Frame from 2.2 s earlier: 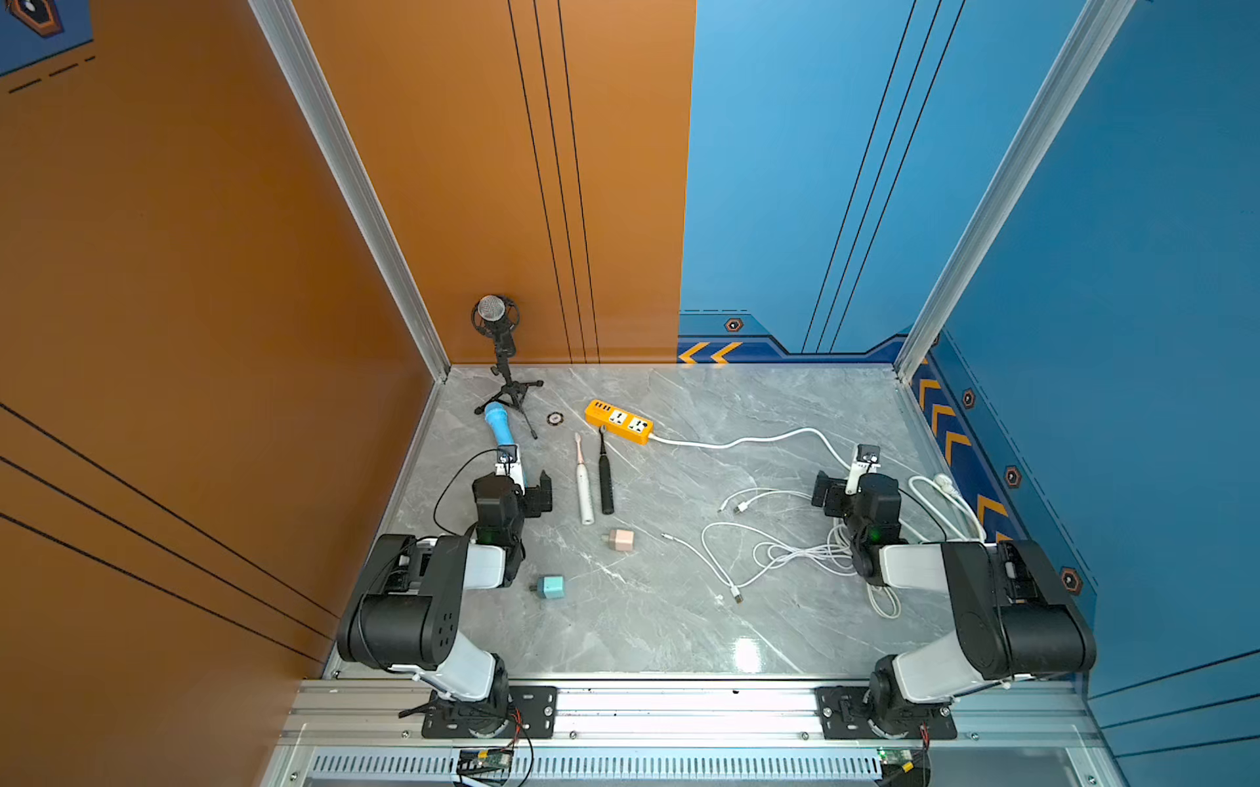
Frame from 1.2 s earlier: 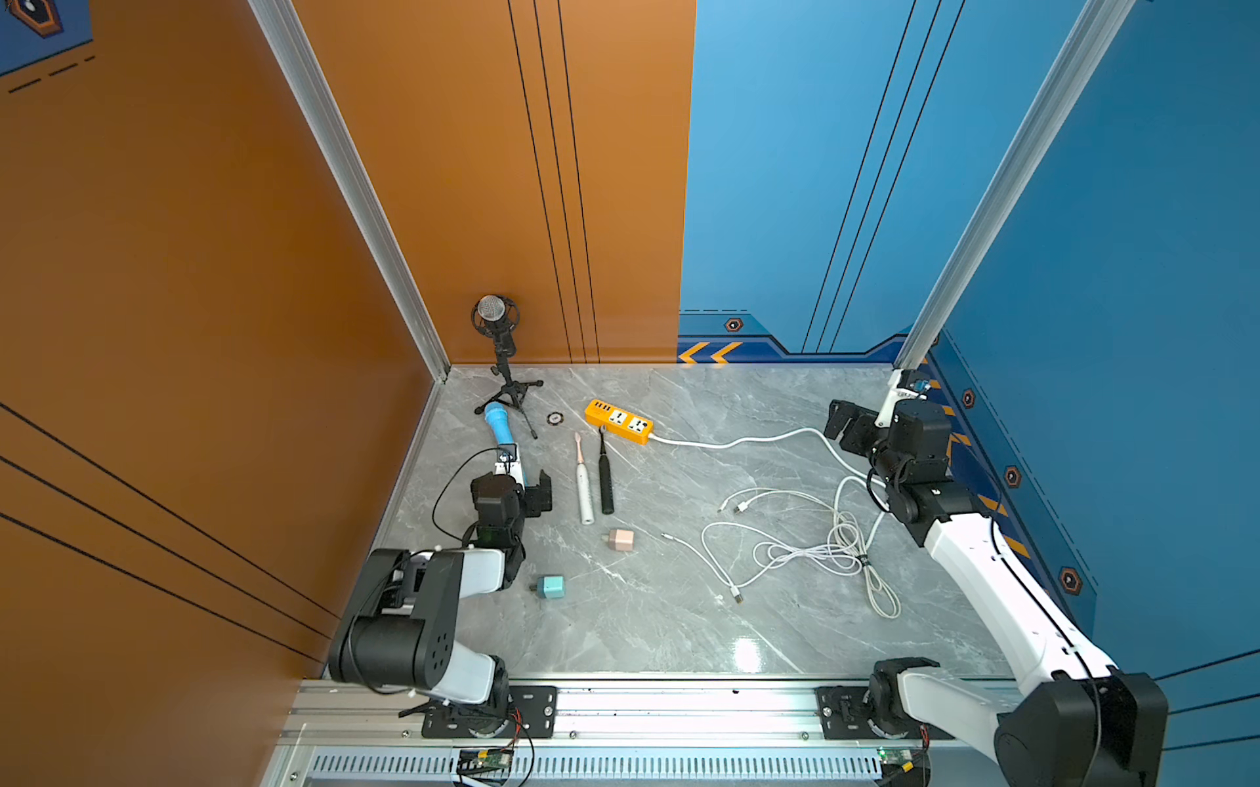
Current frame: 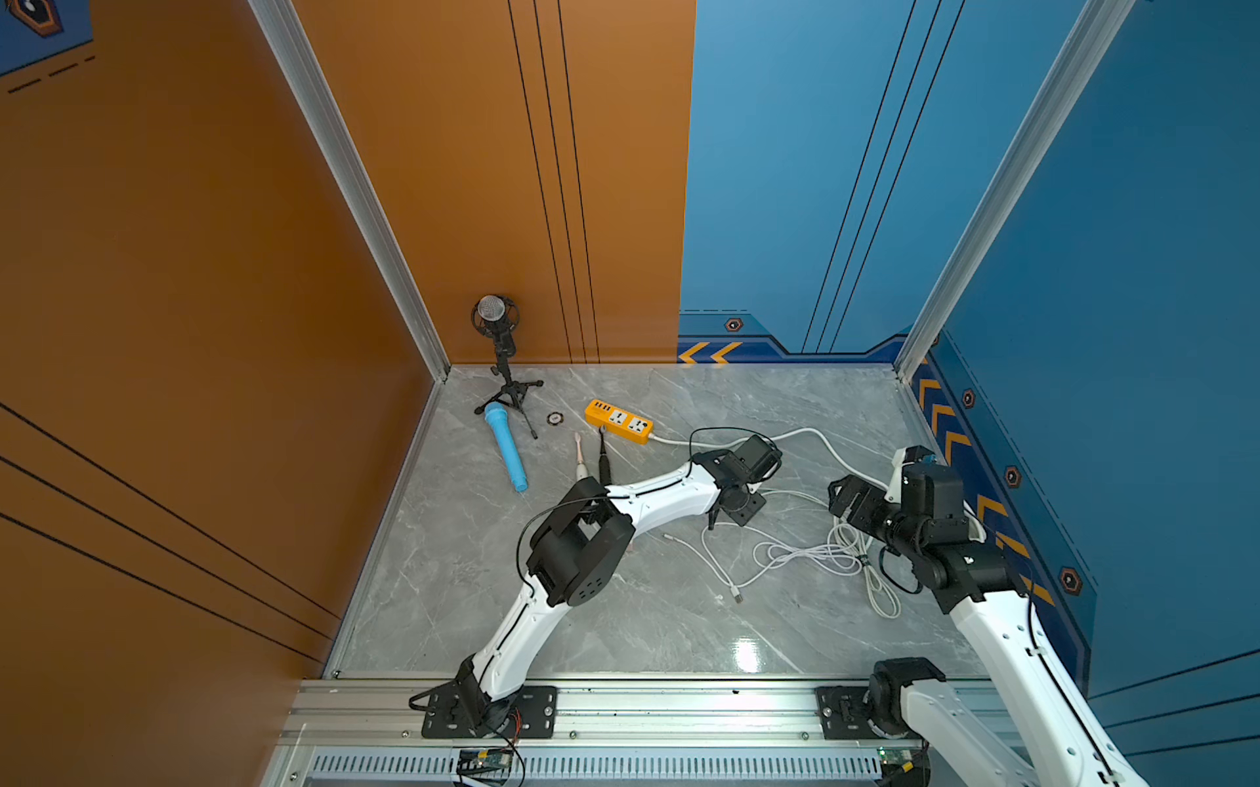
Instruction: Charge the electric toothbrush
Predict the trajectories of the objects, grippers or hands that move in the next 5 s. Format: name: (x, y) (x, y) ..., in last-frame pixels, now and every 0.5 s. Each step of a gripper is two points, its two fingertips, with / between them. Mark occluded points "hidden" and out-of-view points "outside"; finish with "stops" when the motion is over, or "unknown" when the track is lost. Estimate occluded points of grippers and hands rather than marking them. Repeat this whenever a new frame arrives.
bundled white charging cable: (837, 543) (839, 542) (841, 541) (834, 526) (827, 511) (829, 510) (829, 506) (829, 484) (795, 472) (773, 466) (773, 464)
robot's left gripper: (730, 489)/(750, 508) (734, 503)/(742, 511) (725, 497)/(727, 499) (734, 414)/(735, 417) (754, 412)/(754, 415) (755, 413)/(756, 416) (758, 412)/(758, 416) (742, 402)/(747, 450) (750, 419)/(754, 451) (751, 431)/(752, 438) (750, 430)/(751, 437)
robot's right gripper: (832, 487)/(878, 511) (832, 487)/(878, 513) (827, 486)/(865, 517) (797, 447)/(809, 476) (762, 421)/(768, 444) (766, 413)/(767, 423) (763, 412)/(763, 415) (774, 401)/(775, 402) (760, 420)/(761, 420) (755, 424)/(757, 426) (755, 432)/(756, 433)

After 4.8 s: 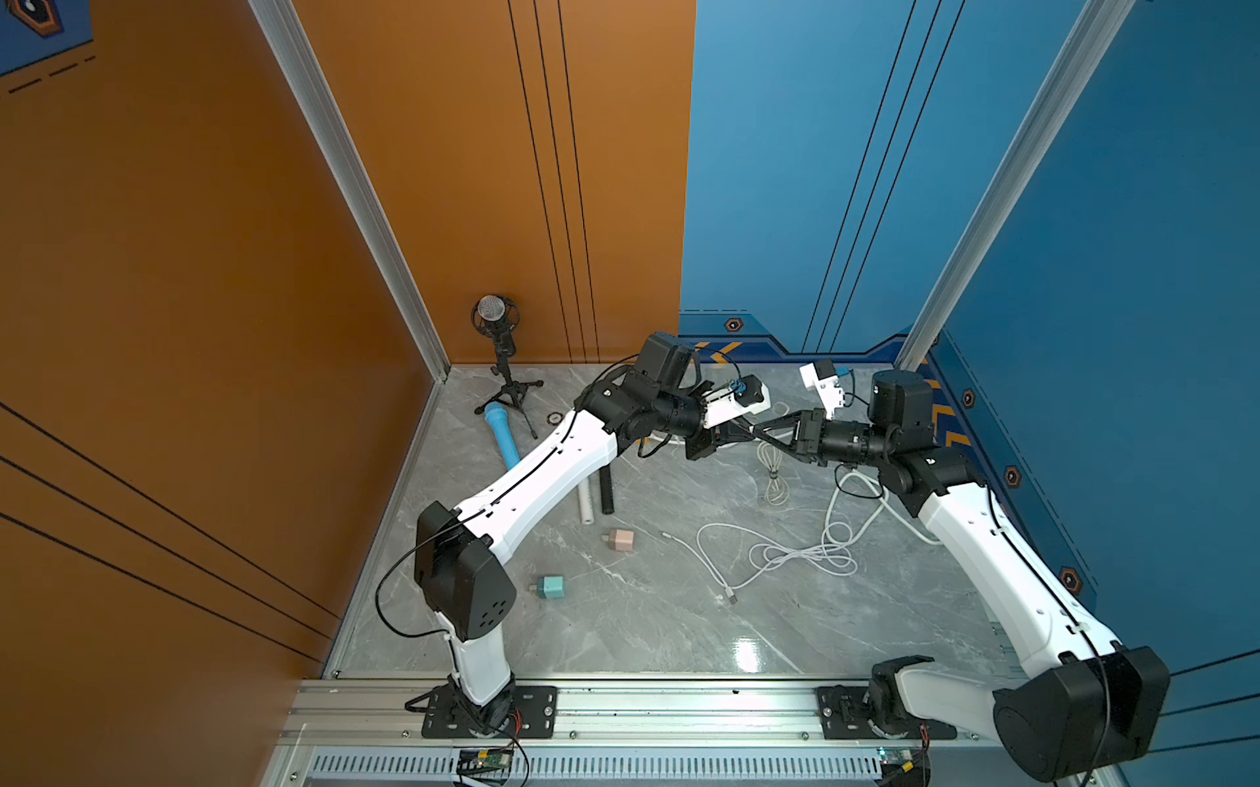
pink charger plug: (622, 539) (622, 539) (622, 539) hidden hidden hidden (656, 447) (659, 445) stops
bundled white charging cable: (772, 464) (776, 464) (784, 458) (786, 461) (787, 463) (783, 466) (759, 475) (744, 478) (734, 478) stops
robot's left gripper: (751, 429)/(752, 437) (751, 424)/(753, 456) (643, 470)/(651, 501) (623, 522)/(627, 543) (622, 543)/(624, 562) (624, 532)/(626, 545) (650, 447)/(653, 463) (663, 440)/(666, 456) stops
robot's right gripper: (754, 430)/(756, 431) (756, 430)/(757, 431) (772, 420)/(773, 422) (775, 425)/(777, 426) (780, 432)/(782, 433) (780, 435)/(782, 436) (717, 445)/(718, 446) (689, 437)/(691, 437) stops

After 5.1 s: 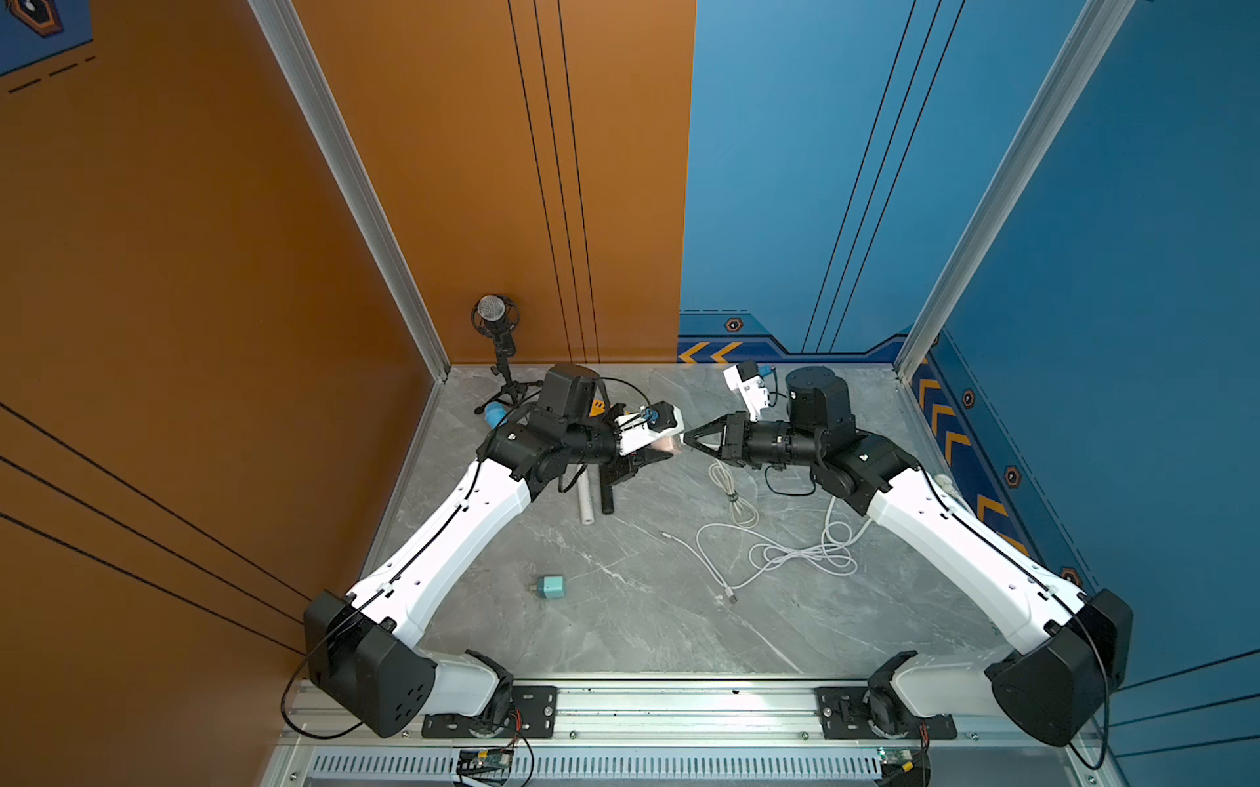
pink charger plug: (665, 443) (668, 443) (669, 443) (673, 445) hidden hidden hidden (664, 506) hidden hidden hidden
bundled white charging cable: (727, 484) (729, 485) (730, 486) (729, 486) (780, 486) stops
robot's left gripper: (668, 439)/(671, 455) (669, 437)/(673, 453) (672, 437)/(675, 453) (671, 437)/(675, 454) (637, 471)/(641, 485) (645, 473)/(649, 486) (659, 483)/(665, 509) (648, 475)/(667, 504) (657, 483)/(672, 507) (654, 499)/(663, 518) (651, 489)/(659, 506)
robot's right gripper: (684, 439)/(686, 440) (685, 437)/(686, 437) (687, 440)/(688, 441) (685, 442)/(687, 442) (762, 438)/(764, 439) (762, 449)/(764, 450) (767, 453)/(769, 454) (768, 454)/(769, 455) (766, 454)/(767, 455) (771, 457)/(772, 458) (782, 452)/(784, 453)

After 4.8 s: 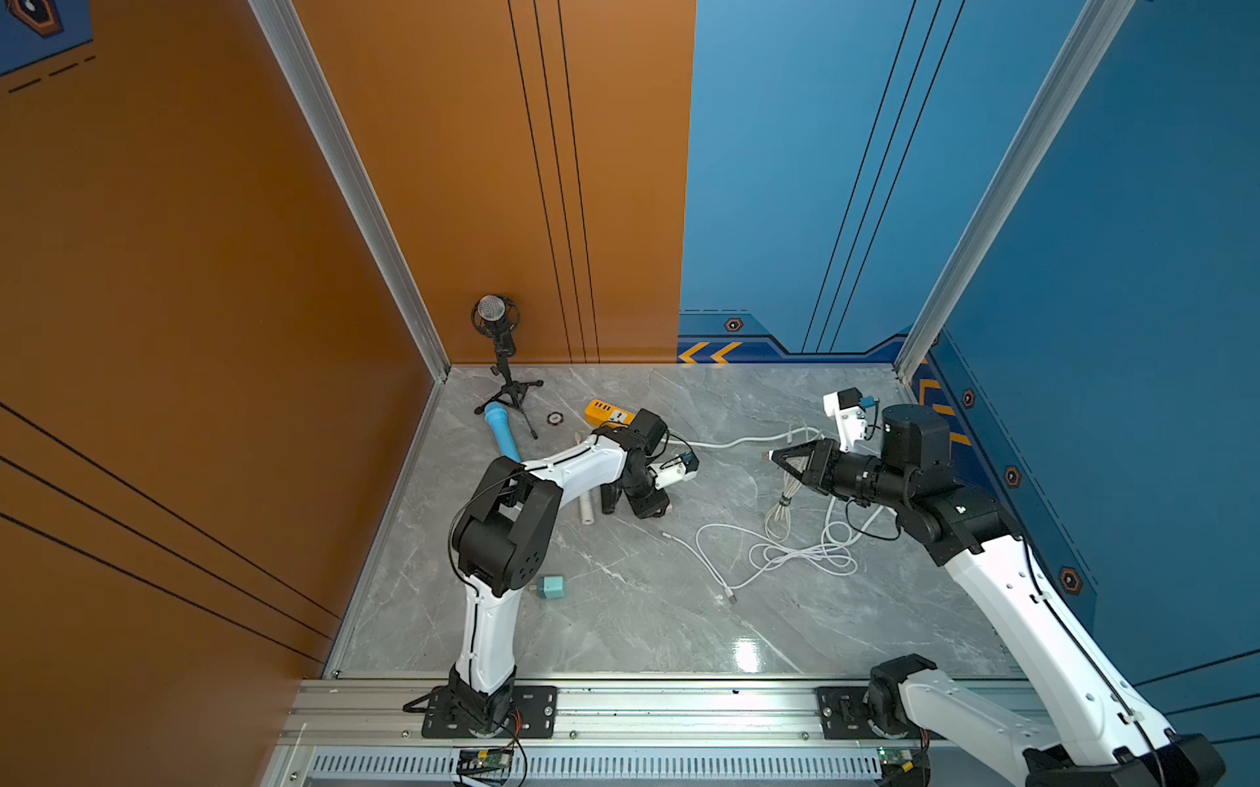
pink charger plug: hidden (683, 390) (697, 370) (695, 359) (691, 356) (698, 358) (704, 371) hidden hidden hidden (630, 535)
bundled white charging cable: (784, 496) (781, 481) (749, 462) (772, 431) (728, 469) (755, 450) (737, 478) (718, 505) stops
robot's left gripper: (653, 498)/(661, 514) (665, 397)/(673, 421) (689, 361)/(692, 380) (684, 349)/(690, 367) (681, 348)/(687, 366) (688, 349)/(693, 367) (693, 359)/(696, 379) (652, 456)/(654, 480) (634, 519)/(639, 540) (624, 504)/(642, 547) (552, 441)/(598, 466)
robot's right gripper: (775, 456)/(776, 457) (778, 419)/(779, 421) (735, 368)/(736, 370) (725, 353)/(726, 355) (715, 355)/(715, 357) (713, 356)/(714, 358) (713, 365)/(715, 369) (789, 392)/(799, 406) (779, 407)/(793, 422) (750, 419)/(772, 424) (679, 425)/(693, 423)

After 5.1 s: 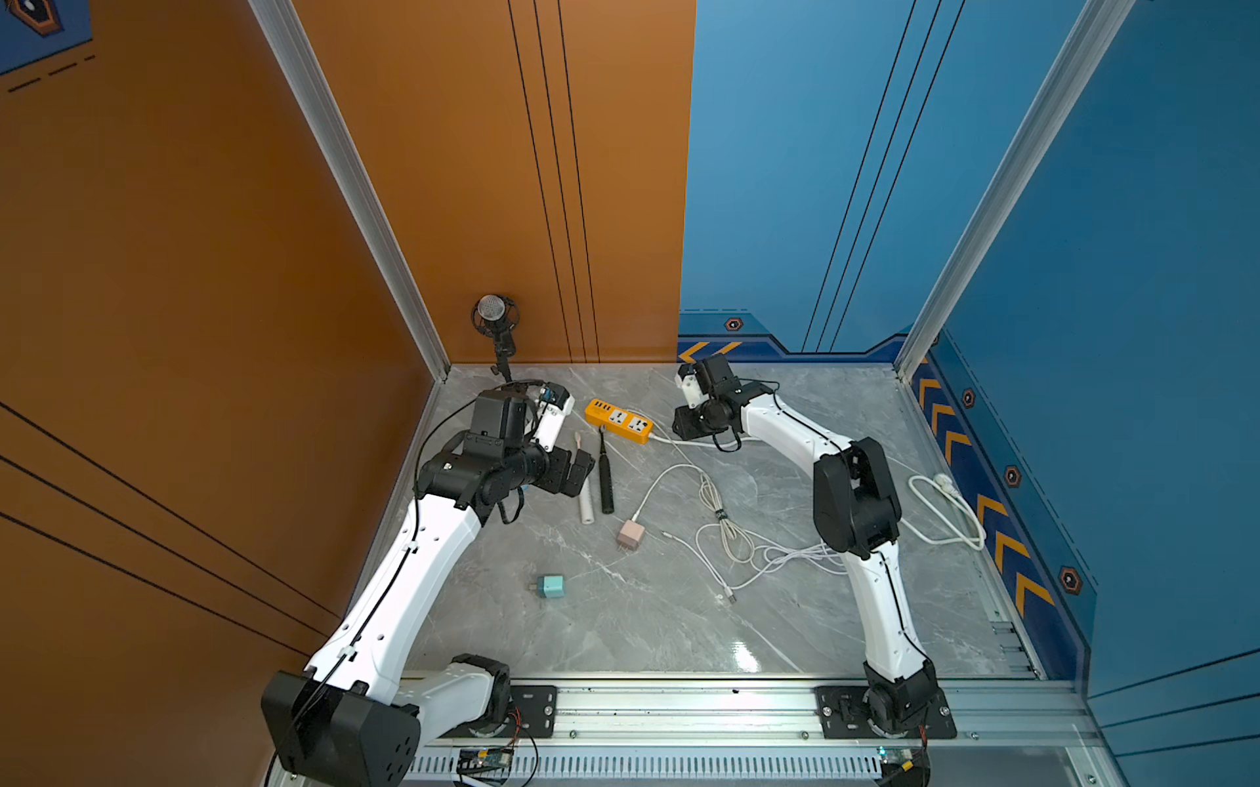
bundled white charging cable: (711, 508) (711, 508) (715, 512) (712, 514) (709, 517) (704, 516) (701, 500) (700, 490) stops
robot's left gripper: (545, 445)/(592, 464) (520, 453)/(568, 453) (562, 429)/(581, 419) (606, 390)/(617, 371) (631, 384)/(634, 376) (632, 375)/(633, 373) (651, 347)/(651, 346) (669, 336)/(669, 335) (678, 330)/(678, 329) (679, 329)/(679, 326) (575, 407)/(598, 391)
robot's right gripper: (674, 428)/(688, 425) (656, 429)/(659, 428) (673, 416)/(674, 416) (692, 418)/(693, 418) (678, 423)/(679, 423) (677, 427)/(678, 426) (679, 381)/(692, 386) (673, 344)/(678, 350) (681, 343)/(684, 347) (678, 345)/(678, 346) (712, 369)/(714, 369)

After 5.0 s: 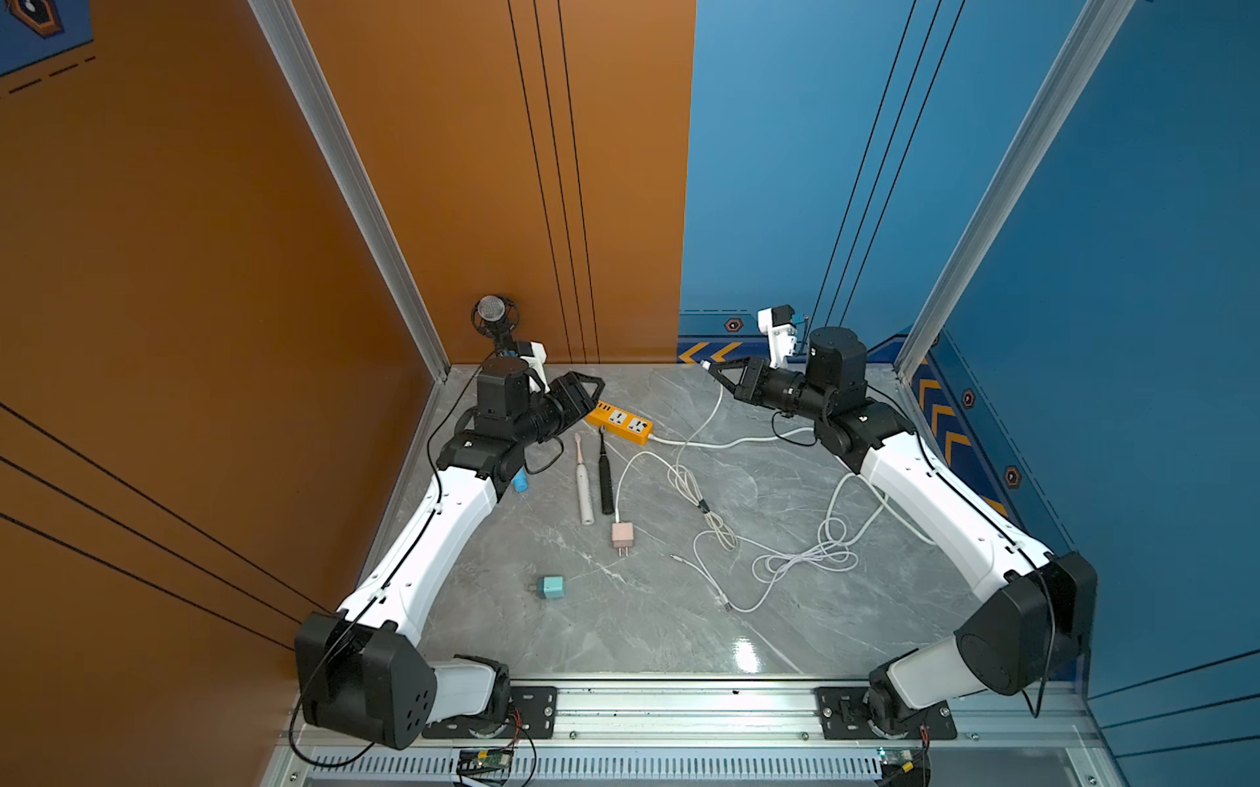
black electric toothbrush: (604, 476) (604, 476) (604, 476) (605, 476) (610, 476) (607, 465) (601, 384) (621, 336) (630, 332) stops
robot's left gripper: (581, 398)/(601, 382) (554, 514)/(585, 524) (561, 501)/(595, 529) (578, 466)/(605, 463) (602, 481)/(619, 478) (602, 484)/(612, 480) (604, 381)/(611, 372) (631, 343)/(633, 332) (639, 341)/(640, 330) stops
robot's right gripper: (711, 368)/(713, 368) (712, 393)/(713, 393) (715, 406)/(716, 406) (719, 410)/(720, 410) (720, 411)/(722, 411) (724, 411)/(726, 411) (706, 403)/(707, 403) (675, 389)/(676, 390) (675, 368)/(676, 369) stops

